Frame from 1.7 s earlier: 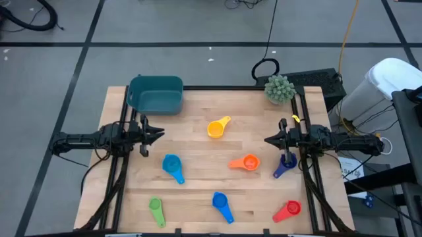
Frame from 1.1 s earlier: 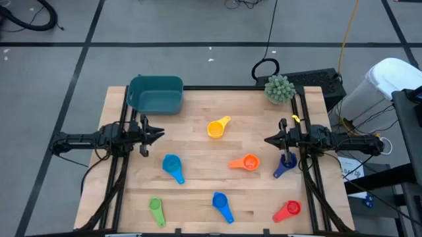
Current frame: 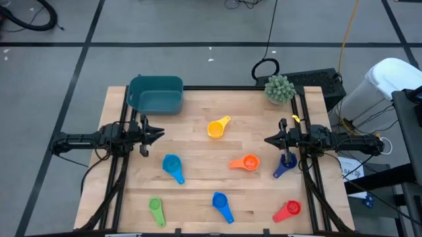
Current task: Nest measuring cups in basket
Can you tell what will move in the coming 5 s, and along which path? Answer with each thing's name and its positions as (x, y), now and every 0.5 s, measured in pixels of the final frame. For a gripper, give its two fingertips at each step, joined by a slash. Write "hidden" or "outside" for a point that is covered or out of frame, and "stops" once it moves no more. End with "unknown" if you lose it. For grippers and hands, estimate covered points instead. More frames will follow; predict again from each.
robot's left gripper: (165, 131)/(165, 134) (165, 131)/(165, 134) (165, 132)/(165, 135) (165, 135)/(165, 138) (150, 122)/(150, 128) (161, 141)/(161, 156) (160, 147)/(160, 159) (163, 147)/(166, 161) (165, 144)/(168, 157) (163, 147)/(166, 159) (155, 150)/(161, 161)
robot's right gripper: (264, 141)/(264, 141) (264, 141)/(264, 141) (264, 141)/(264, 141) (264, 141)/(264, 141) (268, 137)/(268, 137) (276, 132)/(276, 132) (277, 131)/(277, 131) (299, 117)/(300, 115) (254, 116)/(255, 107) (247, 139)/(247, 131) (244, 151)/(243, 144)

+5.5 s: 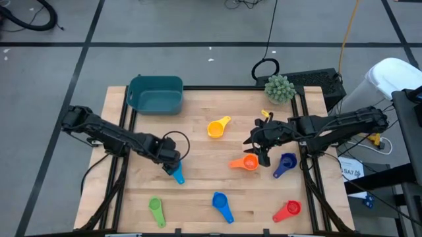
light blue measuring cup: (173, 168) (173, 168) (174, 169) (180, 169) (193, 162) (203, 157) (208, 157) (209, 157) stops
robot's left gripper: (162, 156)/(170, 164) (161, 156)/(170, 164) (167, 158)/(173, 165) (177, 157)/(177, 157) (192, 149)/(192, 149) (201, 145)/(201, 145) (212, 147)/(212, 148) (214, 144)/(213, 148) (213, 128)/(213, 138) (214, 111)/(212, 118) (212, 117)/(212, 124)
robot's right gripper: (243, 151)/(243, 144) (244, 154)/(244, 147) (246, 154)/(245, 147) (246, 154)/(245, 147) (246, 154)/(246, 147) (247, 154)/(247, 147) (254, 158)/(253, 151) stops

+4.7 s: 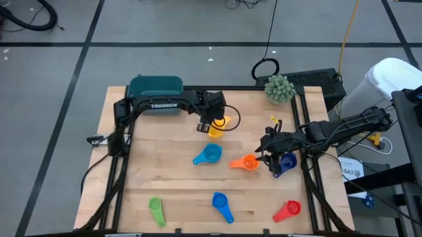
robot's left gripper: (213, 113)/(211, 119) (213, 120)/(213, 128) (217, 120)/(218, 126) (217, 125)/(216, 129) (213, 124)/(211, 127) (211, 117)/(210, 120) (211, 120)/(210, 123) (211, 124)/(211, 129) (210, 120)/(210, 129) (208, 121)/(205, 129) (207, 124)/(205, 130)

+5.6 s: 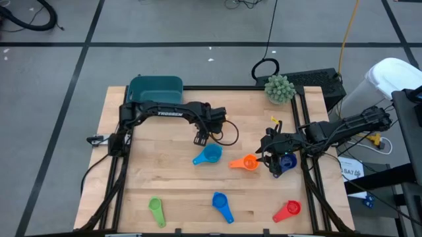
yellow measuring cup: (215, 124) (214, 122) (214, 119) (217, 119) (221, 129) (225, 138) stops
robot's left gripper: (208, 128)/(205, 136) (206, 127)/(205, 130) (206, 132)/(206, 132) (210, 134)/(210, 134) (215, 146)/(214, 147) (215, 149)/(215, 149) stops
robot's right gripper: (256, 160)/(256, 153) (256, 160)/(255, 153) (254, 142)/(257, 136) (248, 129)/(247, 127) (242, 130)/(241, 129) (235, 131)/(235, 130) (235, 130)/(235, 129) (235, 132)/(235, 132) (236, 132)/(235, 132) (236, 134)/(234, 135) (233, 139)/(232, 139)

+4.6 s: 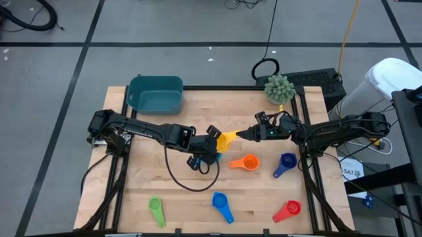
yellow measuring cup: (225, 140) (226, 140) (226, 141) (225, 139) (225, 136) (225, 133) (237, 118) (249, 104) (249, 108) (250, 111) (253, 115)
robot's left gripper: (216, 150)/(216, 150) (216, 151)/(216, 151) (217, 152)/(217, 152) (218, 155)/(217, 155) (219, 150)/(217, 153) (223, 135)/(221, 146) (222, 111)/(227, 122) (225, 97)/(234, 106) (232, 99)/(241, 108) (237, 97)/(245, 105) (246, 107)/(247, 108)
robot's right gripper: (236, 133)/(234, 134) (232, 139)/(232, 139) (233, 137)/(231, 137) (232, 137)/(232, 137) (232, 139)/(232, 139) (231, 132)/(231, 132) (240, 120)/(240, 120) (260, 117)/(260, 117) (263, 121)/(263, 121) (260, 126)/(260, 126) (261, 129)/(261, 128)

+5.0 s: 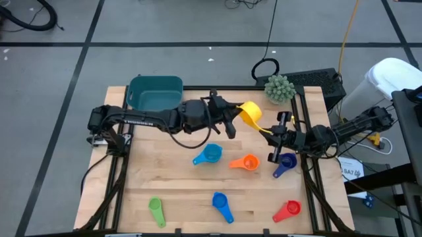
yellow measuring cup: (253, 115) (247, 120) (216, 134) (194, 152) (197, 153) (205, 153) stops
robot's left gripper: (246, 107)/(247, 108) (242, 108)/(243, 109) (215, 122)/(215, 124) (202, 143)/(201, 144) (209, 139)/(208, 140) (214, 143)/(213, 144) stops
robot's right gripper: (261, 129)/(261, 128) (262, 133)/(264, 121) (272, 127)/(273, 111) (256, 131)/(257, 118) (256, 133)/(257, 119) (256, 136)/(256, 122) (256, 137)/(255, 123) stops

